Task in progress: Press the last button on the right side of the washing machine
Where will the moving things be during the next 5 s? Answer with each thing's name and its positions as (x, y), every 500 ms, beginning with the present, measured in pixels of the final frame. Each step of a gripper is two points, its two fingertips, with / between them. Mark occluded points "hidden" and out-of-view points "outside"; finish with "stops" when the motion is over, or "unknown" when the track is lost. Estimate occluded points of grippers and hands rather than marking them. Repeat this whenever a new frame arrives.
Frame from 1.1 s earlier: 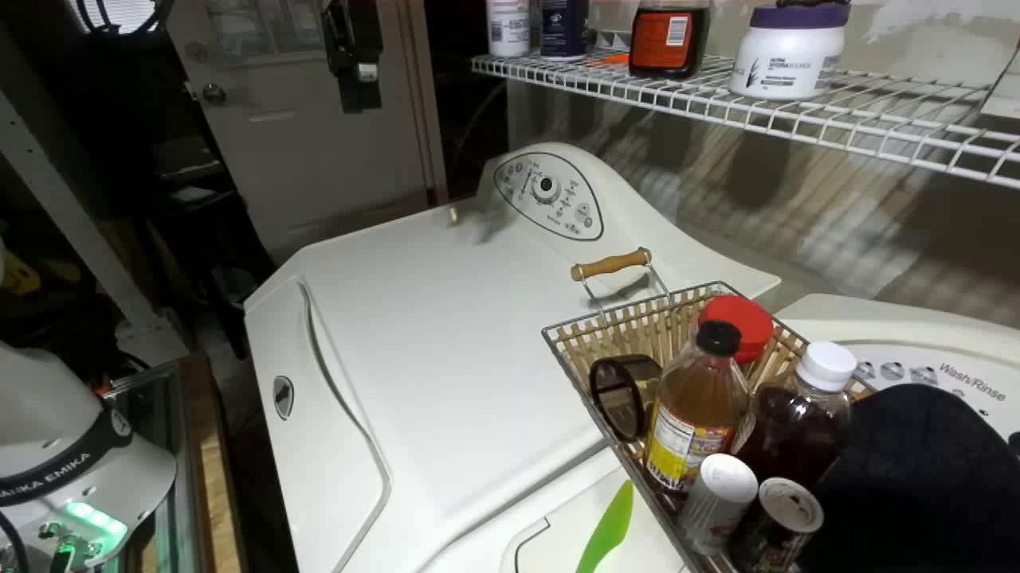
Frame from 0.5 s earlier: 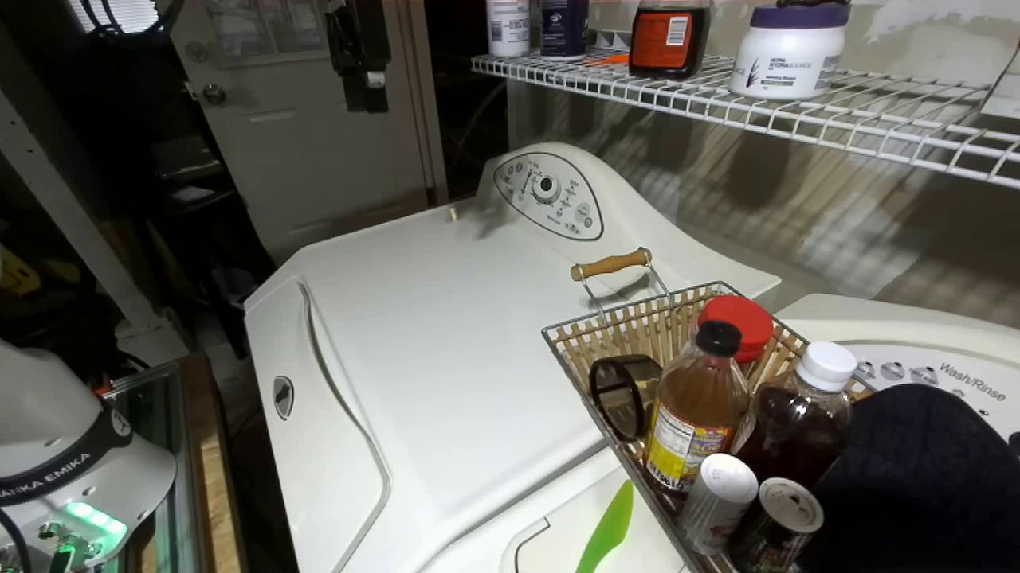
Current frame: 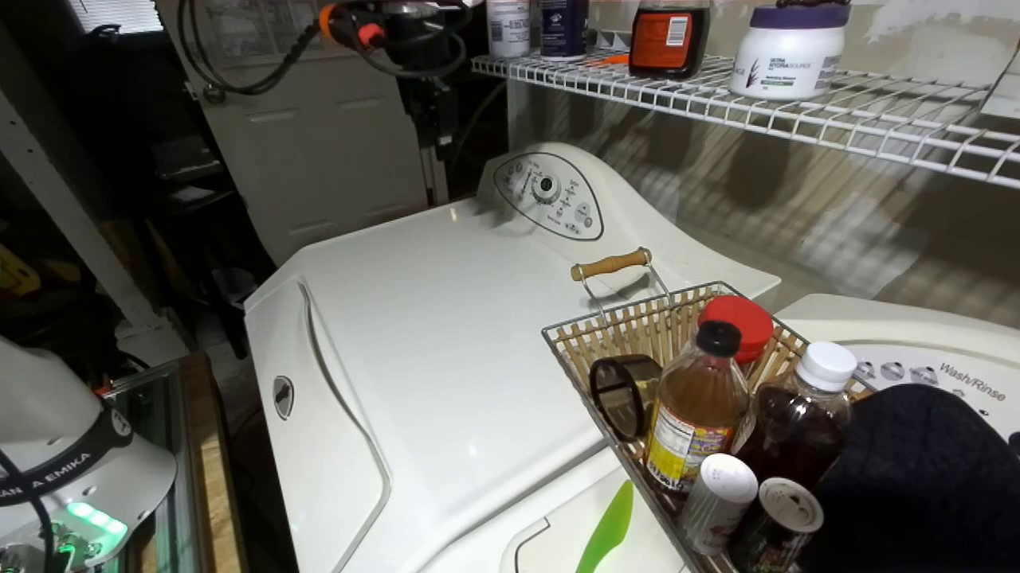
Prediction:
gripper: (446, 156)/(429, 145) (495, 193)/(492, 191) (518, 204)/(518, 203) (537, 212)/(537, 212) (547, 215)/(547, 214) (550, 215)/(550, 215) stops

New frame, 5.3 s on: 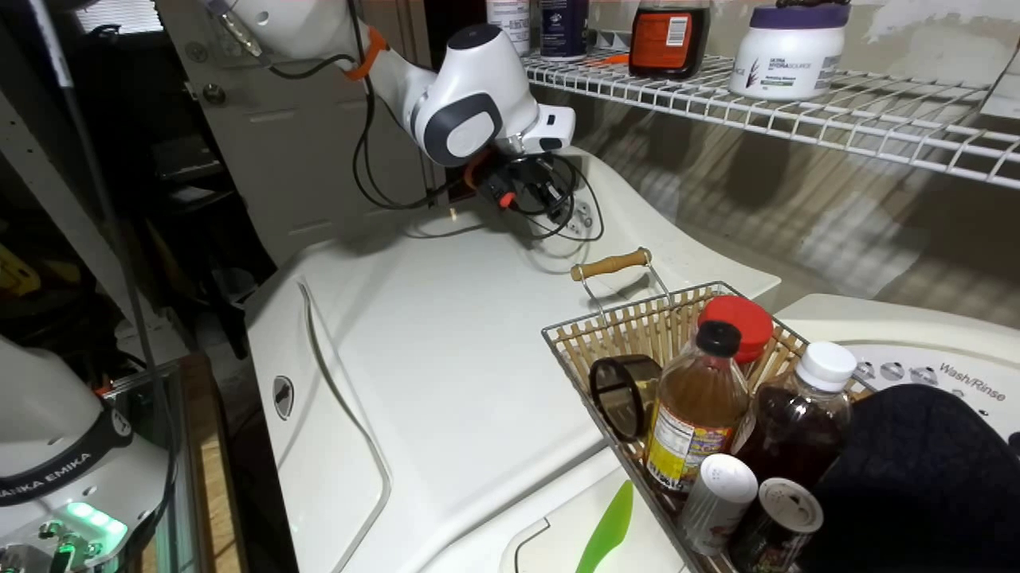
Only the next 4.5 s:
gripper: (558, 215)/(558, 215) (558, 217)/(557, 217) (559, 218)/(558, 217) (559, 218)/(559, 217) (559, 217)/(559, 217) (559, 218)/(559, 217) (551, 252)/(550, 252) (544, 228)/(536, 221) (520, 153)/(496, 132) (497, 149)/(466, 122)

